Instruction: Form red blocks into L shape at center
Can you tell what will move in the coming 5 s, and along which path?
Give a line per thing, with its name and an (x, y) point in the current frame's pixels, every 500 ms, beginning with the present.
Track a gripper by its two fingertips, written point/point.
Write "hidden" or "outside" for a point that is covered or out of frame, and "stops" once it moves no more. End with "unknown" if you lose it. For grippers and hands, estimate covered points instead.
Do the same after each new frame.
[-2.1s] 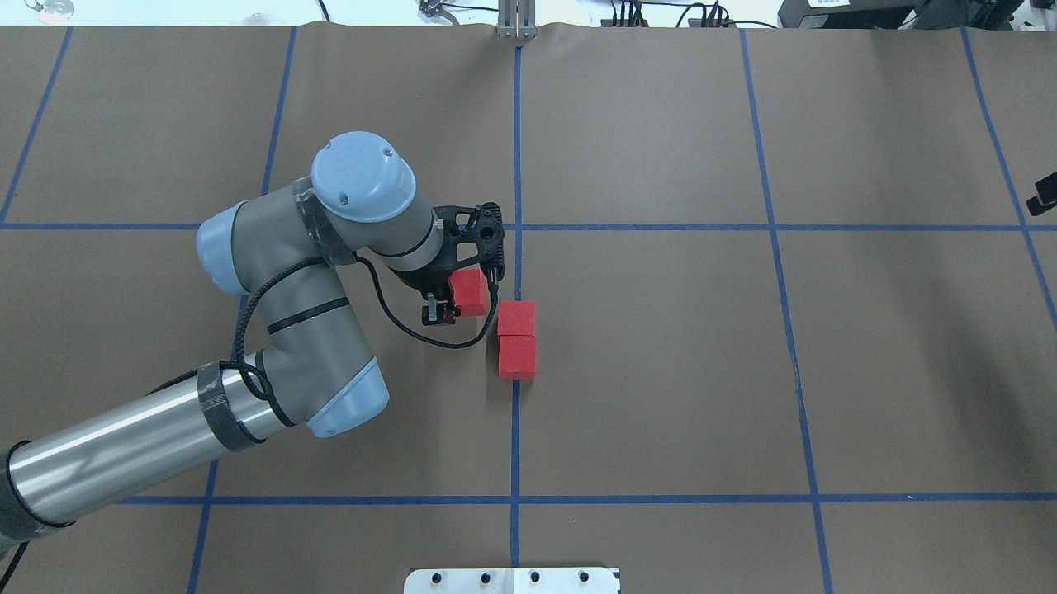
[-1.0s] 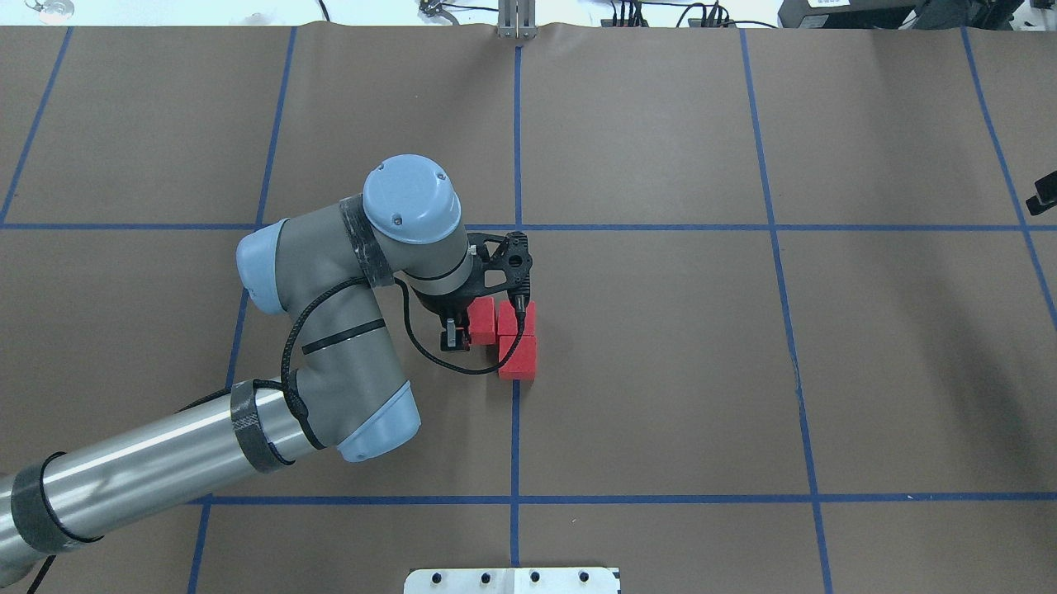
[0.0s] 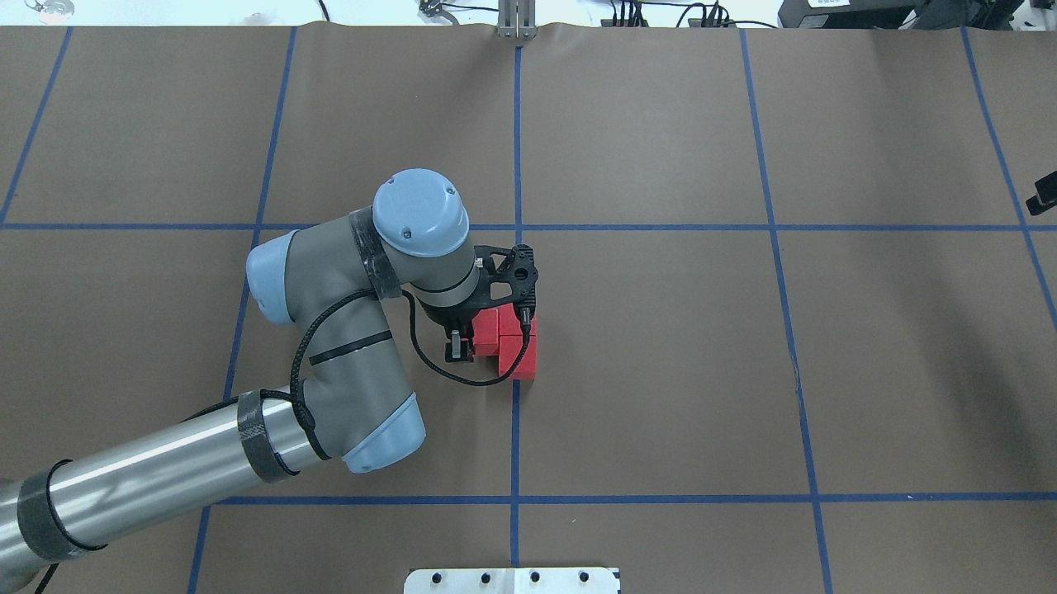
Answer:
robot's left gripper: (470, 317)/(470, 351) (470, 317)/(469, 351) (470, 317)/(470, 351) (471, 317)/(470, 351) (470, 315)/(469, 349) (470, 314)/(469, 349) (470, 312)/(470, 346) (470, 311)/(470, 345) (469, 304)/(469, 351) (471, 295)/(471, 354) (471, 269)/(471, 330)

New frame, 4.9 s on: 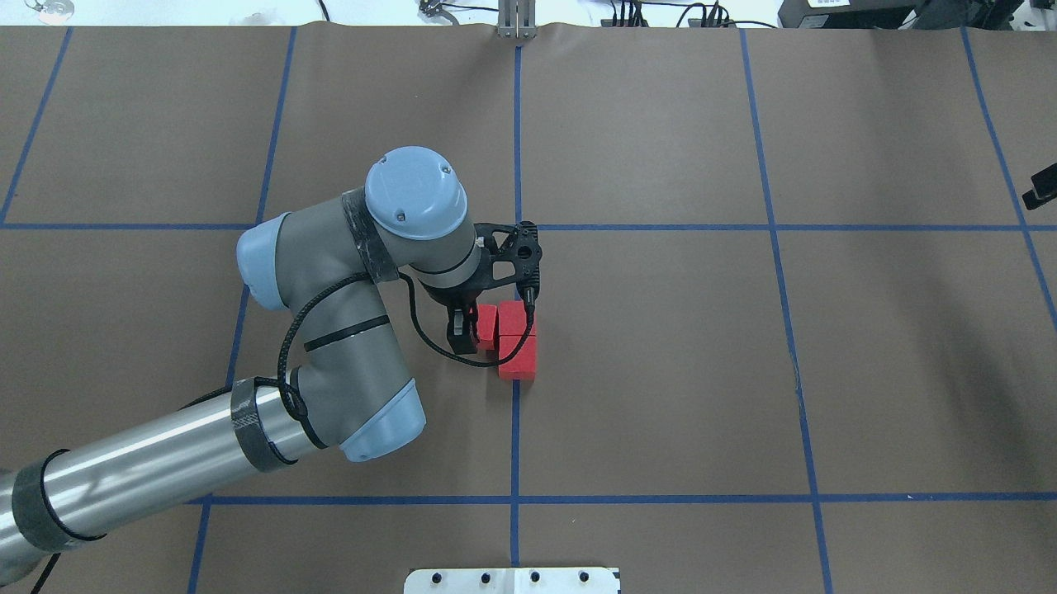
robot's left gripper: (473, 278)/(473, 338) (394, 183)/(402, 244) (195, 110)/(220, 163) outside outside outside outside outside outside outside outside
robot's right gripper: (1030, 203)/outside outside outside outside stops

